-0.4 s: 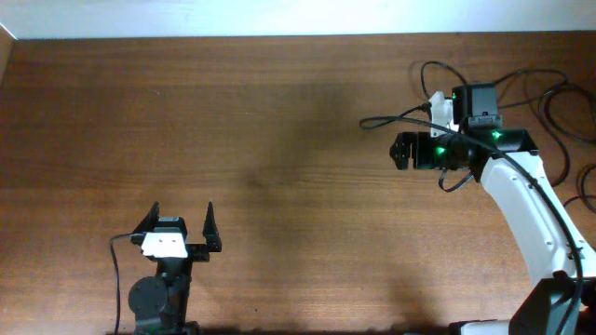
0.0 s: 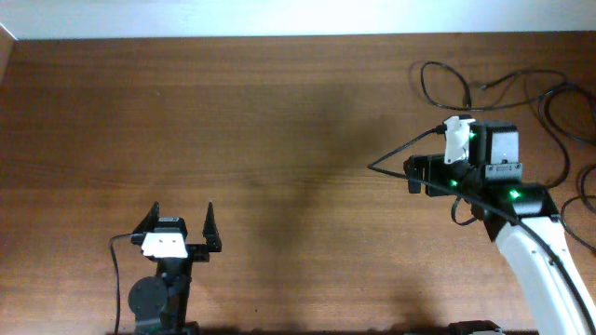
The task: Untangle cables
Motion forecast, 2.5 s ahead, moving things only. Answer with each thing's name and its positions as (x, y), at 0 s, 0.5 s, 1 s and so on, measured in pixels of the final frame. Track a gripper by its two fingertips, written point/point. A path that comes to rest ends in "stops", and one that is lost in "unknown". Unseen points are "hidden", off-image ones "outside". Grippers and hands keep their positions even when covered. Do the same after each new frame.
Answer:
robot's right gripper: (406, 165)/(451, 161) (408, 183)/(456, 170) (411, 207)/(458, 195) (415, 208)/(462, 197) stops

